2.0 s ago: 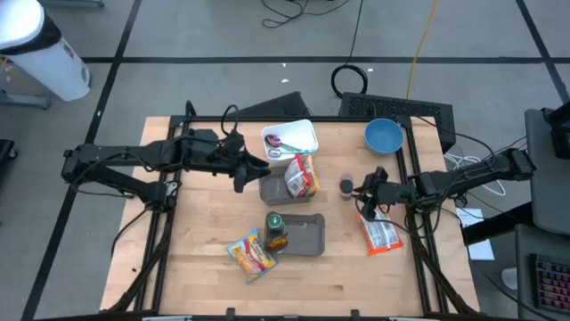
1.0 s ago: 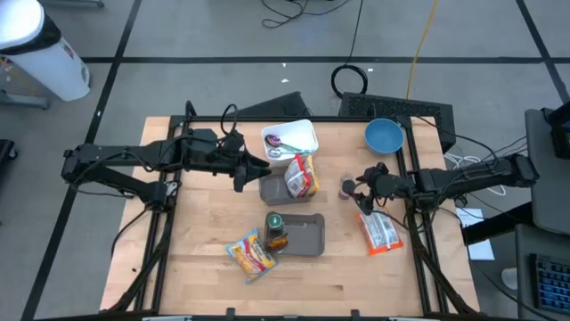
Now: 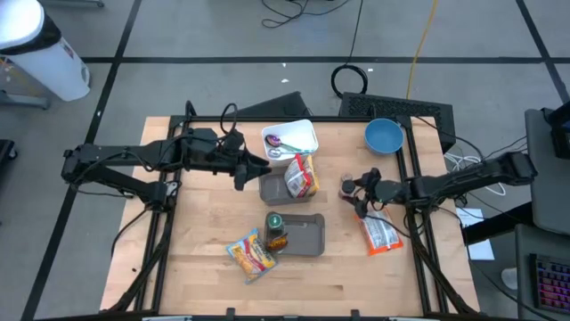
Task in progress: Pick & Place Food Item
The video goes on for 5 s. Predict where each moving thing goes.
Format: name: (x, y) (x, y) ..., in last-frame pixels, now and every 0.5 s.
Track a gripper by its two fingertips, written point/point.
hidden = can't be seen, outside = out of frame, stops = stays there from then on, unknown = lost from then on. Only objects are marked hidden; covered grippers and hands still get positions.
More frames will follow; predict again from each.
purple spice bottle with black cap: (346, 188) (346, 188) (344, 190) (337, 190) (332, 189) (332, 194) stops
robot's left gripper: (270, 163)/(272, 170) (270, 163)/(272, 169) (270, 163)/(272, 169) (277, 158)/(279, 164) (307, 163)/(308, 171) (332, 174)/(332, 184) (331, 170)/(335, 183) (333, 170)/(337, 183) (339, 178)/(343, 191) stops
robot's right gripper: (343, 197)/(349, 184) (339, 198)/(345, 185) (340, 196)/(343, 188) (331, 198)/(333, 188) (327, 192)/(326, 182) (329, 200)/(327, 191) stops

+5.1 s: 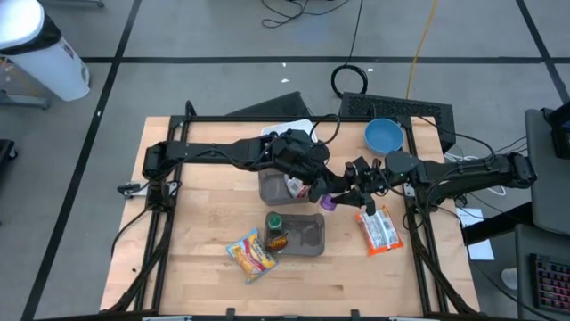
purple spice bottle with black cap: (333, 195) (333, 193) (330, 177) (291, 160) (283, 187) (301, 217) (305, 230) (307, 233) (313, 226) (317, 223) (319, 226)
robot's left gripper: (340, 180)/(343, 189) (342, 180)/(343, 189) (338, 164)/(339, 174) (294, 138)/(299, 150) (279, 169)/(287, 181) (297, 203)/(307, 213) (303, 218)/(312, 229) (308, 224)/(318, 233) (316, 208)/(326, 216) (317, 212)/(327, 221) (319, 214)/(328, 224)
robot's right gripper: (331, 201)/(327, 193) (331, 200)/(327, 190) (334, 193)/(328, 182) (341, 177)/(337, 166) (341, 179)/(339, 168) (341, 192)/(337, 184) (338, 194)/(336, 189) (339, 199)/(336, 193) (342, 210)/(337, 203) (346, 220)/(340, 209) (345, 228)/(338, 214)

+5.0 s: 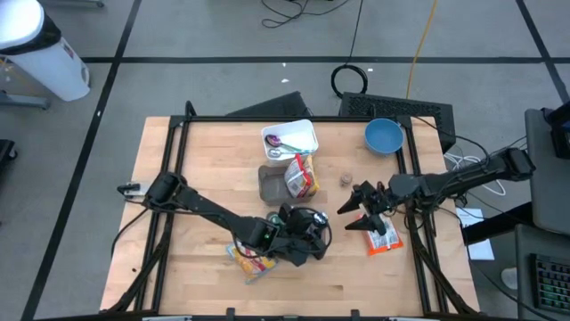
purple spice bottle with black cap: (319, 226) (320, 224) (322, 222) (322, 220) (322, 220) (322, 219) (318, 221) (303, 227) (299, 226) stops
robot's left gripper: (319, 214)/(328, 224) (321, 211)/(331, 220) (324, 210)/(333, 219) (324, 208)/(334, 218) (326, 206)/(337, 217) (328, 197)/(340, 210) (300, 179)/(313, 192) (294, 192)/(307, 205) stops
robot's right gripper: (345, 228)/(338, 214) (329, 231)/(324, 215) (323, 228)/(318, 212) (322, 225)/(318, 213) (322, 225)/(319, 216) (322, 224)/(318, 216) (316, 225)/(313, 215) (300, 231)/(298, 221) (290, 232)/(289, 221) (288, 225)/(287, 215) (289, 226)/(288, 215)

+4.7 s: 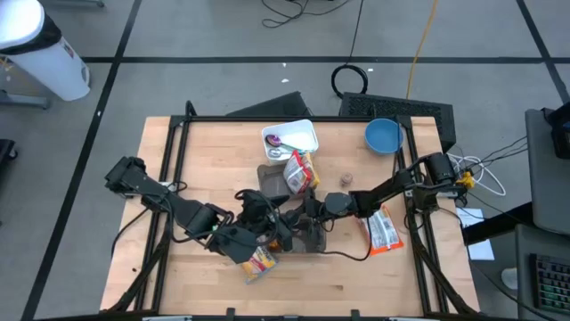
robot's left gripper: (291, 196)/(304, 208) (291, 194)/(304, 206) (291, 194)/(304, 206) (285, 188)/(297, 202) (279, 184)/(290, 203) (283, 155)/(296, 170) (280, 202)/(290, 213) (229, 235)/(243, 244) (223, 233)/(232, 239) (224, 242)/(232, 243) (226, 239)/(233, 239)
robot's right gripper: (289, 226)/(288, 215) (289, 227)/(288, 214) (289, 228)/(288, 213) (295, 228)/(293, 214) (311, 213)/(309, 197) (329, 194)/(323, 180) (340, 208)/(329, 194) (340, 207)/(331, 194) (331, 195)/(324, 183) (319, 193)/(315, 184) (317, 188)/(314, 179)

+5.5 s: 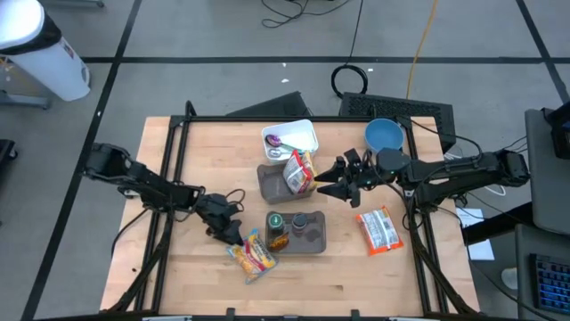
yellow and blue snack bag: (252, 256) (254, 256) (257, 257) (255, 255) (247, 245) (241, 219) (240, 189) (252, 153) (273, 158) (282, 165) (285, 167)
robot's left gripper: (235, 247)/(243, 247) (244, 251)/(251, 253) (249, 246)/(251, 247) (248, 246)/(248, 246) (239, 237)/(239, 237) (237, 215)/(237, 215) (234, 185)/(234, 185) (251, 150)/(251, 150) (282, 157)/(282, 157) (289, 167)/(289, 167) (282, 163)/(282, 163)
robot's right gripper: (317, 189)/(314, 179) (317, 191)/(314, 181) (317, 191)/(314, 181) (317, 191)/(314, 181) (317, 192)/(314, 182) (317, 192)/(315, 182) (317, 193)/(315, 182) (318, 195)/(316, 183) (341, 185)/(339, 173) (353, 188)/(351, 176) (353, 188)/(351, 177)

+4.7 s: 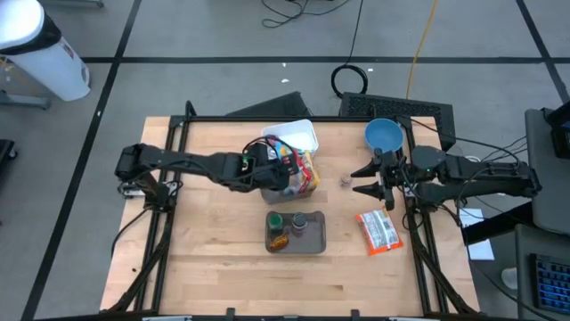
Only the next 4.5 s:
robot's left gripper: (285, 164)/(285, 164) (283, 163)/(283, 163) (288, 171)/(288, 171) (291, 171)/(291, 171) (290, 175)/(290, 175) (290, 176)/(290, 176) (291, 174)/(295, 173) (290, 166)/(298, 164) (284, 153)/(291, 154) (297, 132)/(302, 138)
robot's right gripper: (353, 189)/(351, 176) (353, 189)/(351, 177) (353, 190)/(351, 178) (352, 190)/(351, 178) (352, 190)/(351, 178) (351, 190)/(350, 178) (349, 191)/(348, 181) (349, 191)/(348, 181) (349, 191)/(348, 181) (339, 181)/(342, 170)

